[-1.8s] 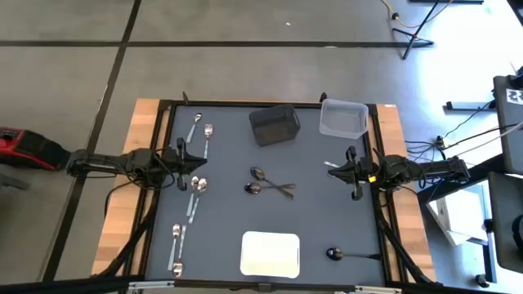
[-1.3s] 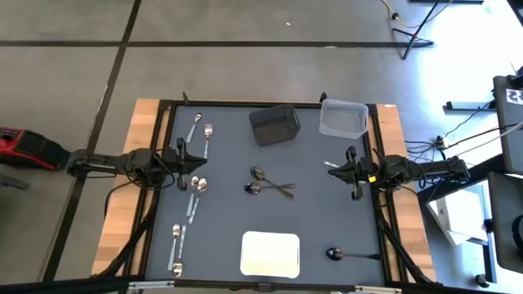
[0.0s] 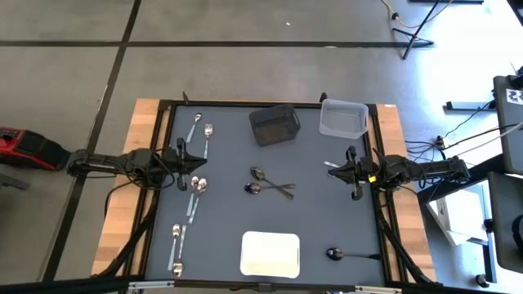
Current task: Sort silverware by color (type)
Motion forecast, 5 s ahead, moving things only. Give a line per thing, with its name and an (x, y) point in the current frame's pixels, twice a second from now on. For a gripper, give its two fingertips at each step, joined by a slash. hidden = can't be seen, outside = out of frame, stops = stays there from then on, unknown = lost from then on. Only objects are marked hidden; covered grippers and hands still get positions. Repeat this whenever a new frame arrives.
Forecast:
black spoon: (270, 182) (270, 182) (270, 182) (270, 182) (270, 182) (270, 182) (270, 183) (270, 184) (270, 182) (272, 175) (273, 171)
black spoon: (268, 187) (268, 187) (268, 187) (268, 187) (268, 187) (268, 187) (268, 186) (267, 184) (267, 182) (269, 176) (269, 173)
robot's left gripper: (206, 161)/(206, 161) (206, 161)/(206, 161) (206, 157)/(206, 157) (199, 149)/(199, 149) (220, 161)/(220, 162) (242, 171)/(242, 172) stops
robot's right gripper: (329, 173)/(329, 172) (329, 172)/(329, 172) (329, 167)/(329, 167) (311, 166)/(311, 166) (289, 173)/(289, 172) (272, 183)/(272, 177) (268, 185)/(268, 181) (268, 184)/(268, 181) (263, 182)/(264, 175) (265, 174)/(266, 168) (267, 171)/(268, 165)

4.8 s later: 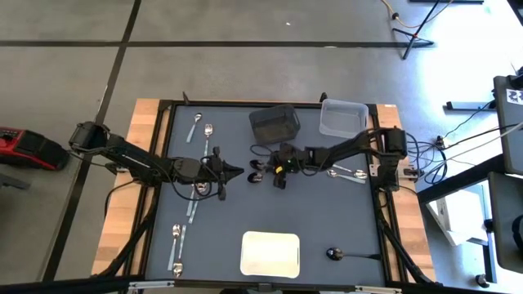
black spoon: (274, 170) (273, 173) (270, 176) (272, 173) (273, 170) (274, 168) (274, 164) (280, 133) (280, 127) stops
robot's right gripper: (267, 170)/(268, 164) (267, 177)/(268, 172) (266, 175)/(267, 169) (267, 173)/(268, 168) (270, 169)/(271, 163) (273, 170)/(272, 168) (273, 166)/(273, 166) (280, 131)/(280, 131) (272, 123)/(272, 123) (273, 122)/(273, 122) (275, 121)/(275, 118)

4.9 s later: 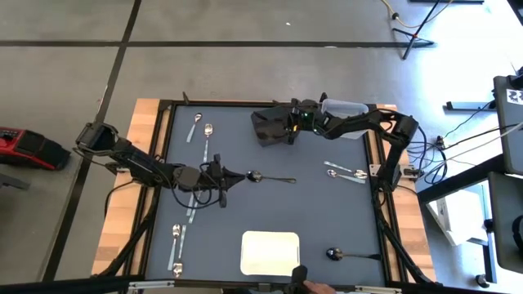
black spoon: (269, 178) (269, 178) (269, 178) (269, 178) (269, 178) (269, 178) (269, 178) (270, 179) (271, 179) (282, 160) (288, 130)
robot's left gripper: (245, 177)/(245, 178) (245, 177)/(245, 178) (245, 178)/(245, 179) (251, 184)/(251, 185) (255, 186)/(255, 187) stops
robot's right gripper: (275, 120)/(275, 119) (272, 124)/(273, 117) (275, 159)/(273, 151) (276, 176)/(275, 169) (273, 180)/(272, 173) (273, 180)/(271, 173) (264, 184)/(264, 176) (263, 183)/(263, 182) (265, 179)/(265, 179) (275, 160)/(275, 160) (282, 128)/(282, 127)

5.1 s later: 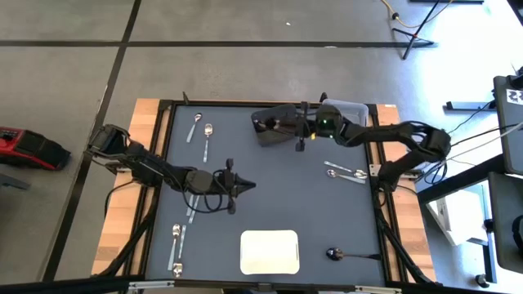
black spoon: (351, 255) (351, 255) (351, 255) (351, 255) (351, 255) (351, 255) (351, 254) (351, 254) (350, 254) (350, 254) (333, 236)
robot's left gripper: (256, 185)/(256, 185) (256, 184)/(256, 184) (256, 184)/(256, 185) (259, 185)/(259, 186) (260, 190)/(260, 190) (259, 194)/(259, 195) (257, 200)/(256, 201) stops
robot's right gripper: (281, 123)/(281, 123) (275, 116)/(275, 116) (276, 121)/(277, 116) (303, 146)/(304, 139) (326, 201)/(324, 194) (347, 245)/(345, 237) (352, 256)/(351, 249) (353, 254)/(353, 252) (351, 266)/(350, 257) (347, 256)/(347, 253) (328, 238)/(328, 237)

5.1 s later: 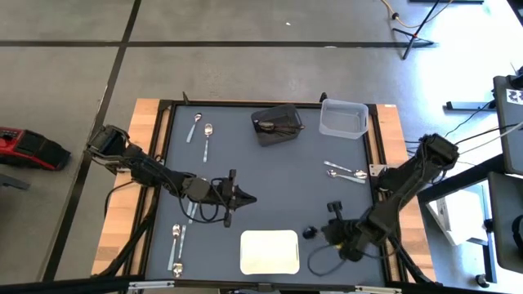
black spoon: (328, 231) (304, 184) (297, 161) (289, 138) (283, 122) (279, 128) stops
large silver spoon: (197, 199) (197, 199) (197, 199) (197, 199) (197, 199) (197, 199) (197, 199) (197, 199) (198, 200) (200, 202) (210, 206)
robot's left gripper: (257, 199)/(257, 200) (259, 189)/(259, 190) (252, 170)/(252, 171) (250, 154)/(250, 155) (249, 151)/(250, 152) (249, 152)/(250, 157) (233, 170)/(234, 176) (203, 197)/(206, 201) (195, 198)/(199, 201) (201, 202)/(204, 205) (214, 205)/(214, 206)
robot's right gripper: (321, 229)/(321, 229) (297, 182)/(297, 182) (279, 139)/(279, 139) (277, 111)/(277, 111) (276, 116)/(276, 116) (278, 124)/(279, 116) (281, 162)/(279, 154) (287, 192)/(284, 184) (294, 214)/(291, 206) (293, 215)/(290, 207) (299, 224)/(297, 215)

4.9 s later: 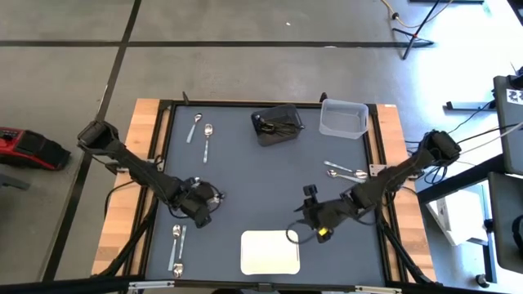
large silver spoon: (204, 203) (235, 217) (261, 240) (264, 246) (267, 247) stops
robot's left gripper: (208, 205)/(208, 206) (242, 217)/(242, 219) (268, 240)/(267, 242) (269, 247)/(268, 249) (264, 239)/(262, 245) (236, 176)/(239, 182) (212, 144)/(216, 148) (191, 133)/(198, 138) (201, 136)/(208, 140) (205, 144)/(211, 147) (209, 148)/(212, 150)
robot's right gripper: (297, 221)/(295, 212) (303, 230)/(301, 222) (303, 230)/(301, 221) (303, 230)/(301, 221) (303, 230)/(301, 221) (301, 228)/(300, 219) stops

